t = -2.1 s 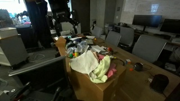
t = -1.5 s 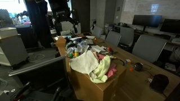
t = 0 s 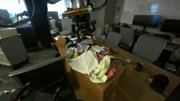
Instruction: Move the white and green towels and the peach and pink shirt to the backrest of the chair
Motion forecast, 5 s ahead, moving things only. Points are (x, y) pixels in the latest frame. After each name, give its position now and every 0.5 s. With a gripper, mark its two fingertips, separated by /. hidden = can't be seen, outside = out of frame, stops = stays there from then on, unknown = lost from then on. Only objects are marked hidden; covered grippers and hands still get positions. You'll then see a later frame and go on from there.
white towel: (84, 63) (84, 63) (84, 63) (84, 63) (84, 63) (84, 63) (84, 63) (84, 64) (83, 62) (82, 60) (82, 59)
gripper: (92, 38)/(80, 39) (100, 56)/(89, 54) (100, 64)/(91, 60) (98, 71)/(89, 65) (94, 72)/(86, 66) (93, 76)/(84, 70) (91, 77)/(85, 72) (88, 76)/(87, 75) (89, 72)/(89, 71) (90, 62)/(89, 61) (88, 53)/(88, 53)

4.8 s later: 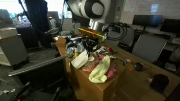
white towel: (82, 59) (83, 57) (77, 60) (70, 62) (64, 64) (57, 60) (51, 57) (44, 56) (38, 59) (34, 60) (33, 60)
gripper: (89, 57)/(88, 56) (88, 47)/(87, 47) (84, 36)/(83, 36) (74, 35)/(73, 35) (60, 40)/(59, 41) (49, 39)/(48, 39) (44, 35)/(43, 35) (39, 33)/(39, 33) (29, 35)/(28, 36) (23, 36)/(22, 37) (23, 37)/(22, 37)

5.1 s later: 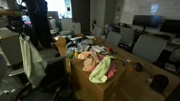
white towel: (33, 61) (34, 58) (38, 54) (46, 50) (47, 52) (46, 55) (47, 57) (49, 59) (51, 63) stops
gripper: (23, 37)/(23, 37) (29, 33)/(28, 33) (33, 30)/(32, 30) (39, 27)/(39, 27) (36, 27)/(36, 27) (35, 38)/(35, 38) (43, 43)/(43, 44) (51, 46)/(51, 46) (55, 45)/(52, 51) (62, 42)/(55, 50) (84, 44)/(73, 49)

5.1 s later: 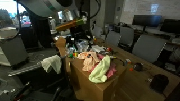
gripper: (90, 46)/(78, 50) (101, 47)/(87, 45) (105, 45)/(93, 42) (109, 53)/(98, 51) (111, 54)/(102, 52) (114, 52)/(105, 50) (114, 55)/(105, 52) (116, 59)/(107, 56) (115, 61)/(106, 58) (110, 61)/(102, 58) (108, 64)/(100, 60)

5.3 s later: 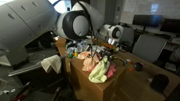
light green towel: (100, 72) (100, 71) (102, 67) (107, 61) (106, 61) (97, 66) (88, 72) (71, 71) (57, 65) (47, 60) (40, 57)
gripper: (106, 64)/(101, 62) (105, 62)/(104, 62) (109, 56)/(109, 56) (114, 49)/(113, 49) (111, 48)/(110, 48) (101, 51)/(100, 50) (86, 53)/(85, 53) (66, 51)/(65, 51) (51, 46)/(50, 47) (41, 42)/(40, 43) (37, 41)/(36, 41)

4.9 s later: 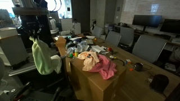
light green towel: (42, 57) (36, 58) (33, 59) (32, 61) (32, 63) (32, 63) (32, 64) (35, 68) stops
gripper: (38, 41)/(37, 41) (31, 42)/(31, 42) (25, 42)/(24, 43) (25, 46)/(24, 46) (27, 50)/(26, 50) (25, 51)/(24, 51) (25, 51)/(24, 51) (30, 50)/(23, 52) (45, 45)/(33, 49) (72, 43)/(62, 46) (84, 40)/(73, 40)

